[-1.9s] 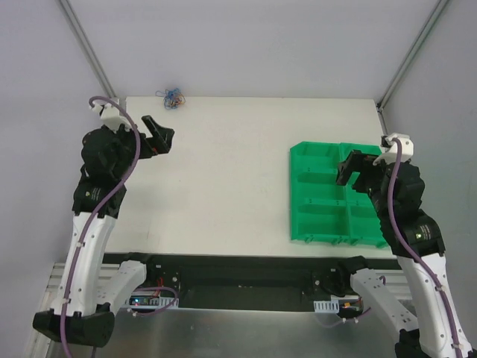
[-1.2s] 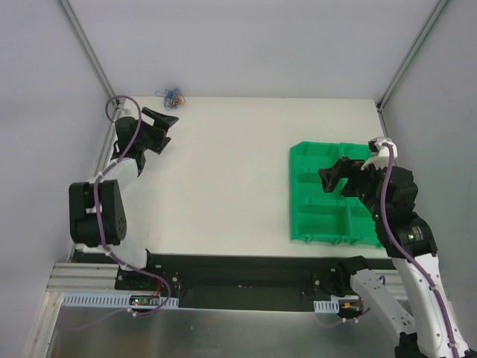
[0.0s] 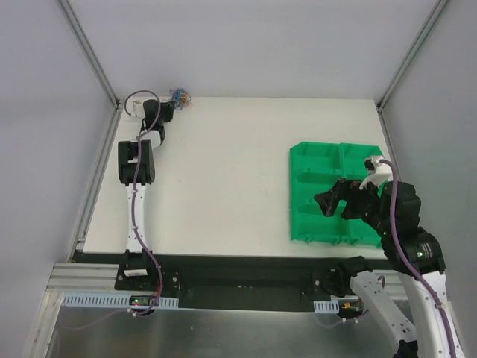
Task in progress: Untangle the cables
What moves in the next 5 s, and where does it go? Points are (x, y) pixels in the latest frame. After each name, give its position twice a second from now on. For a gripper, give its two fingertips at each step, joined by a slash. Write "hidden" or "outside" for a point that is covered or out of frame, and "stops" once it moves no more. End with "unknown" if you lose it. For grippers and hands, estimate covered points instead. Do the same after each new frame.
tangled multicolored cable bundle: (180, 98) (194, 149) (220, 202) (215, 202) (212, 201) (212, 201) (214, 199) (218, 186) (220, 188) stops
blue cable: (179, 97) (191, 146) (218, 200) (213, 200) (208, 200) (207, 200) (209, 193) (199, 155) (172, 158) (225, 169) (255, 195)
blue cable: (180, 97) (192, 147) (219, 201) (214, 200) (211, 200) (211, 200) (212, 197) (218, 183) stops
yellow cable: (183, 98) (194, 151) (219, 204) (216, 203) (214, 202) (214, 202) (215, 202) (218, 187) (220, 188) stops
robot's left gripper: (173, 103)/(173, 102) (185, 144)/(185, 143) (206, 196)/(213, 186) (200, 205)/(210, 197) (192, 201)/(202, 192) (204, 186)/(205, 185) (211, 178)/(212, 178) (193, 138)/(193, 138) (186, 116)/(186, 116) (223, 137)/(224, 137) (268, 179)/(268, 179)
robot's right gripper: (316, 195)/(340, 194) (286, 205)/(308, 201) (253, 213)/(274, 203) (233, 215)/(254, 209) (230, 215)/(251, 210) (228, 208)/(249, 203) (209, 196)/(229, 193) (222, 191)/(242, 192) (228, 191)/(249, 190) (253, 188)/(275, 184) (293, 185)/(320, 183)

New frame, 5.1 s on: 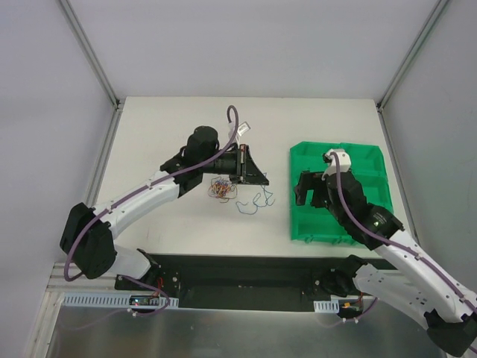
blue cable: (258, 199) (249, 212) (247, 216) (249, 229) (254, 236) (260, 243) (265, 240) (280, 202) hidden hidden (315, 223)
robot's left gripper: (268, 181)/(269, 181) (257, 200)/(260, 199) (240, 200)/(257, 199) (221, 201)/(241, 202) (214, 198)/(234, 200) (218, 200)/(237, 202) (215, 192)/(234, 195) (204, 163)/(223, 165) (219, 164)/(235, 165) (215, 170)/(230, 171) (214, 169)/(229, 170)
robot's right gripper: (295, 187)/(322, 185) (278, 205)/(301, 199) (263, 210)/(284, 203) (246, 217)/(265, 207) (250, 214)/(273, 209) (247, 230)/(271, 229) (264, 232)/(264, 232) (272, 201)/(272, 201) (328, 190)/(328, 190) (326, 218)/(326, 218) (308, 212)/(315, 218)

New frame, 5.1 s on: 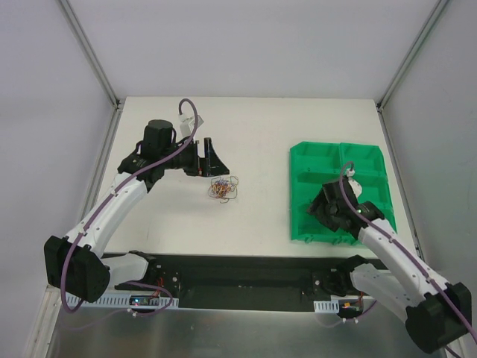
tangled multicolored cable bundle: (223, 189) (223, 189) (223, 189) (223, 189) (223, 189) (223, 189) (223, 189) (223, 189) (224, 186) (222, 200) (225, 209)
blue cable: (221, 185) (221, 185) (221, 185) (221, 185) (221, 185) (221, 185) (221, 185) (222, 185) (223, 182) (224, 185) (225, 120)
yellow cable: (222, 189) (222, 189) (222, 189) (222, 189) (222, 189) (222, 189) (222, 189) (222, 189) (224, 185) (222, 198) (227, 205)
robot's left gripper: (214, 169)/(229, 170) (212, 168)/(227, 169) (213, 168)/(228, 169) (213, 169)/(228, 169) (209, 167)/(225, 167) (212, 186)/(222, 180) (219, 182)/(225, 175) (224, 181)/(227, 176) (225, 175)/(225, 175) (228, 174)/(228, 174) (217, 115)/(217, 115)
robot's right gripper: (308, 211)/(321, 220) (325, 205)/(341, 214) (324, 215)/(324, 215) (317, 210)/(331, 218) (280, 203)/(300, 203) (241, 187)/(255, 190) (245, 188)/(259, 190) (245, 190)/(260, 192) (238, 192)/(256, 192) (213, 189)/(229, 191) (219, 195)/(235, 196)

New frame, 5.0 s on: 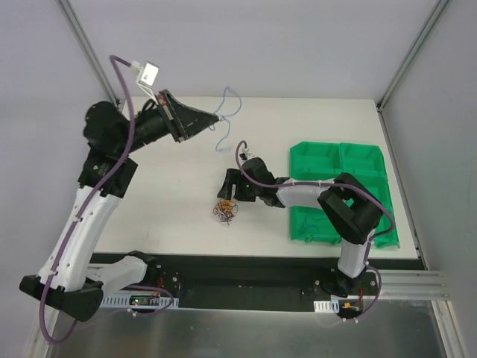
blue cable: (227, 118) (201, 145) (232, 164) (237, 188) (238, 193) (238, 195) (251, 198) (268, 201) hidden hidden hidden
robot's left gripper: (218, 116)/(218, 116) (200, 112)/(201, 112) (228, 153)/(228, 153) (234, 167)/(234, 168) (236, 168)/(237, 168) (236, 166)/(236, 166) (235, 165)/(235, 165) (222, 161)/(231, 164) (218, 161)/(229, 165) stops
robot's right gripper: (219, 195)/(235, 196) (238, 184)/(259, 183) (263, 191)/(285, 181) (255, 188)/(272, 169) (225, 181)/(239, 156) (216, 172)/(228, 160) (224, 173)/(230, 168) (252, 173)/(252, 173) (330, 180)/(330, 180) (335, 214)/(335, 214) (331, 221)/(338, 224)

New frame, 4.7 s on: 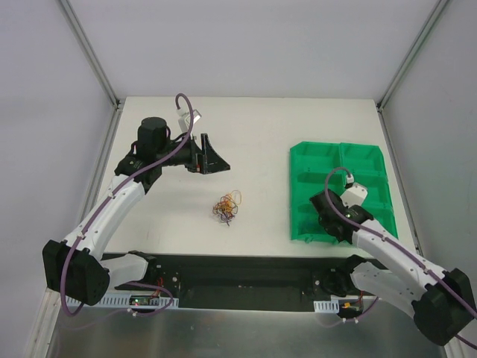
robot's left gripper: (218, 163)/(230, 165) (218, 163)/(230, 165) (218, 162)/(230, 165) (218, 163)/(230, 165) (219, 165)/(229, 166) (217, 210)/(228, 209) (223, 208)/(231, 208) (214, 204)/(231, 203) (212, 203)/(229, 203) (213, 205)/(223, 205) (213, 206)/(222, 206)
robot's right gripper: (335, 221)/(335, 221) (328, 211)/(343, 218) (307, 211)/(316, 213) (312, 221)/(322, 223) (286, 197)/(307, 196) (262, 208)/(281, 206) (263, 215)/(280, 213) (242, 186)/(257, 183) (231, 192)/(241, 187) (227, 189)/(238, 193) (225, 190)/(235, 197)

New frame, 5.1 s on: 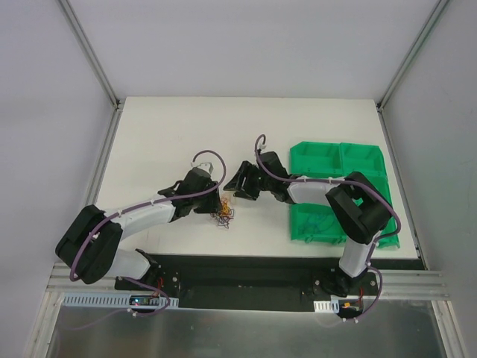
tangled multicolored cable bundle: (223, 213) (222, 213) (225, 203) (226, 197) (225, 197) (223, 200) stops
yellow cable: (225, 207) (224, 208) (232, 186) (247, 152) (265, 128) (288, 132) (314, 163) (326, 186) (327, 191) stops
robot's left gripper: (213, 207)/(222, 207) (211, 208)/(220, 208) (208, 208)/(217, 207) (208, 203)/(217, 201) (201, 201)/(213, 197) (193, 201)/(209, 194) (206, 148)/(221, 149) (216, 166)/(231, 168) (214, 167)/(230, 170) (214, 168)/(230, 171) (211, 170)/(227, 170)
robot's right gripper: (224, 189)/(233, 194) (217, 192)/(221, 194) (226, 179)/(226, 179) (263, 113)/(263, 113) (282, 78)/(282, 78) (302, 68)/(302, 68) (314, 131)/(314, 131) (331, 165)/(331, 165) (323, 182)/(323, 182) (320, 183)/(320, 183) (315, 180)/(330, 182)

